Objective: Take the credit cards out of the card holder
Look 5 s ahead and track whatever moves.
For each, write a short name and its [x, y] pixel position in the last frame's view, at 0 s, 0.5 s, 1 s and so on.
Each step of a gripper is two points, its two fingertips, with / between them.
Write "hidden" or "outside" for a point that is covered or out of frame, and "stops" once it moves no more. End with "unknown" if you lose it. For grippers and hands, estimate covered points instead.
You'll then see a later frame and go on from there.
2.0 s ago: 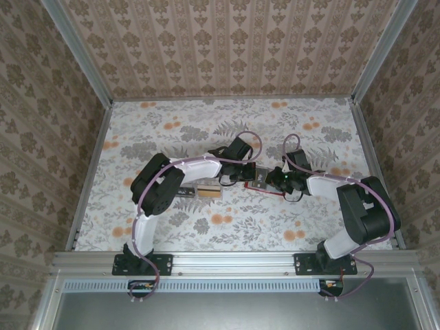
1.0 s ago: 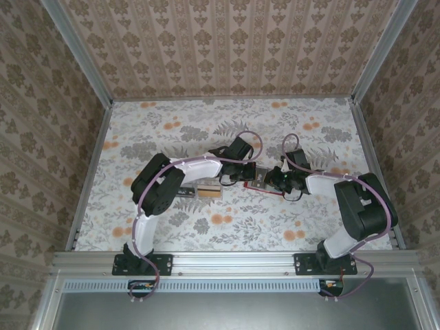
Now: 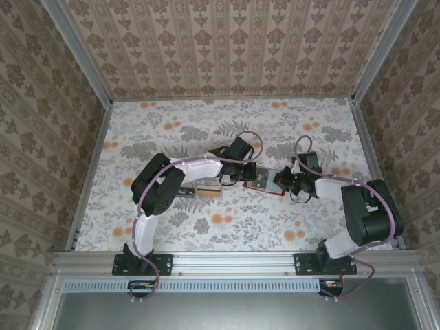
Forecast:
black credit card: [260, 178] [259, 179] [259, 179] [259, 179] [259, 179] [259, 179] [262, 178] [265, 178] [266, 178] [267, 178] [280, 178]
robot's right gripper: [273, 181]/[273, 181] [264, 177]/[265, 178] [265, 179]/[266, 179] [265, 180]/[267, 181] [264, 180]/[266, 182] [264, 180]/[265, 181] [269, 179]/[269, 180] [270, 180]/[271, 181] [265, 180]/[268, 182] [273, 180]/[273, 180] [285, 181]/[285, 181]

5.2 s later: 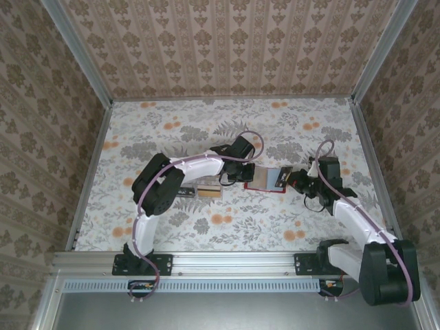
black credit card: [283, 177] [262, 166] [208, 167] hidden hidden hidden hidden hidden hidden hidden [183, 189]
robot's left gripper: [249, 179]/[250, 179] [214, 151]/[239, 150] [133, 178]/[157, 167] [107, 203]/[132, 190] [103, 207]/[128, 193] stops
robot's right gripper: [287, 179]/[287, 179] [265, 168]/[266, 168] [214, 168]/[214, 167] [181, 182]/[181, 182] [184, 189]/[184, 189] [185, 188]/[185, 187] [185, 192]/[185, 192] [184, 193]/[184, 188] [184, 190]/[184, 185] [185, 191]/[186, 186] [182, 190]/[184, 181]

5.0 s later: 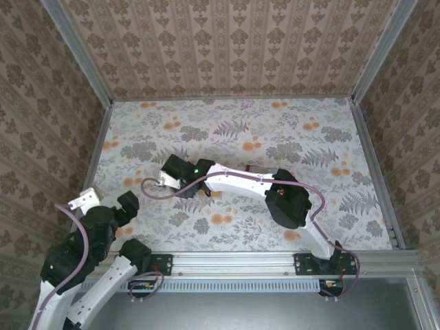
robot's left gripper: [103, 207]/[128, 193] [121, 197]/[146, 188] [174, 181]/[196, 178] [224, 174]/[242, 174] [241, 179]/[257, 179] [247, 182]/[261, 182] [251, 182]/[262, 181] [256, 181]/[268, 180] [256, 180]/[275, 178] [249, 174]/[264, 172] [252, 173]/[254, 173]
robot's right gripper: [182, 190]/[184, 181] [194, 180]/[198, 171] [248, 164]/[255, 161] [281, 178]/[285, 179] [281, 180]/[286, 182] [281, 181]/[286, 183] [281, 181]/[285, 183] [281, 181]/[285, 183] [280, 181]/[287, 184] [286, 172]/[291, 174] [272, 173]/[274, 174]

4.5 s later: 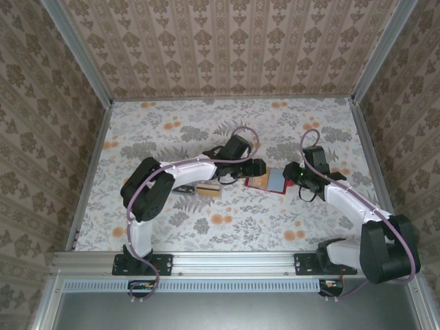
gold credit card: [261, 177] [261, 177] [261, 177] [262, 177] [261, 177] [265, 177] [267, 177] [266, 177] [266, 177] [266, 177] [272, 179]
robot's left gripper: [249, 173]/[263, 171] [252, 173]/[254, 173] [251, 176]/[253, 176] [251, 176]/[253, 176] [251, 176]/[252, 176] [251, 176]/[251, 176] [250, 176]/[251, 176] [256, 174]/[258, 174] [256, 178]/[258, 178] stops
robot's right gripper: [286, 172]/[291, 174] [272, 173]/[274, 174] [269, 176]/[271, 178] [266, 178]/[269, 179] [266, 177]/[267, 179] [270, 178]/[270, 178] [273, 179]/[274, 179] [273, 179]/[273, 179] [271, 179]/[273, 180] [269, 180]/[270, 180] [275, 180]/[276, 181]

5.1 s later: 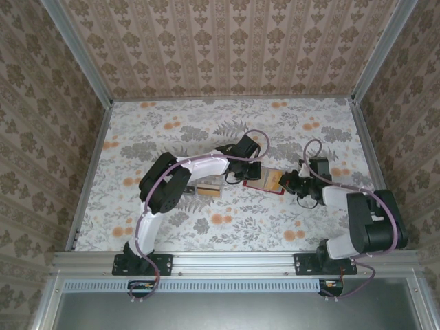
gold credit card: [274, 180] [283, 173] [245, 164] hidden hidden hidden hidden hidden hidden hidden hidden
robot's left gripper: [256, 178]/[257, 178] [252, 172]/[257, 172] [189, 154]/[213, 150] [135, 175]/[160, 166] [122, 187]/[147, 176] stops
robot's right gripper: [278, 182]/[278, 182] [286, 174]/[287, 175] [248, 165]/[248, 165] [208, 180]/[208, 180] [207, 188]/[207, 187] stops

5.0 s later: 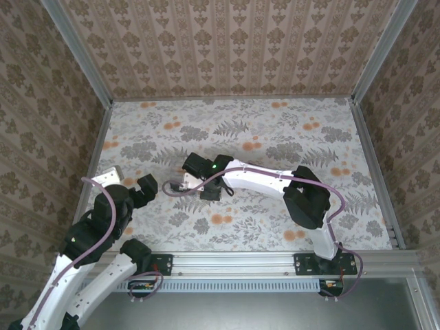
robot's left gripper: [123, 187]/[148, 177] [123, 187]/[149, 177] [136, 184]/[161, 175] [195, 176]/[216, 175] [242, 174]/[254, 176] [249, 180]/[261, 181] [250, 180]/[261, 181] [249, 179]/[261, 180] [258, 180]/[270, 181] [251, 178]/[264, 178] [245, 175]/[259, 175]
robot's right gripper: [209, 191]/[209, 189] [210, 191]/[210, 186] [221, 176]/[223, 172] [266, 170]/[268, 170] [283, 180]/[287, 182] stops

